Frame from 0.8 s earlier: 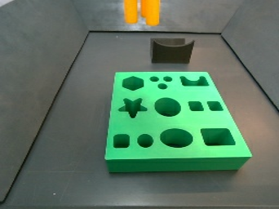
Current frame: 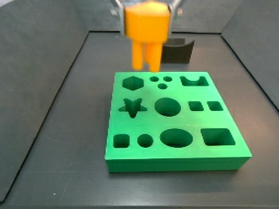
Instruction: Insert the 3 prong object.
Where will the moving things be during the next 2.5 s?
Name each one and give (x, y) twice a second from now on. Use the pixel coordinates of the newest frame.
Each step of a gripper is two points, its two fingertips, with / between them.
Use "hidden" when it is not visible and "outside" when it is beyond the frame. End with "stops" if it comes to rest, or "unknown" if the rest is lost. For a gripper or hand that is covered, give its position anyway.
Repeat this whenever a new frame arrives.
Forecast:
orange three-prong peg: (147, 33) (161, 50) (163, 57) (163, 57) (163, 63) (163, 68)
gripper: (157, 32)/(134, 32) (169, 50)/(149, 49) (170, 58)/(152, 56) (169, 59)/(153, 54) (171, 63)/(157, 56) (169, 75)/(156, 67)

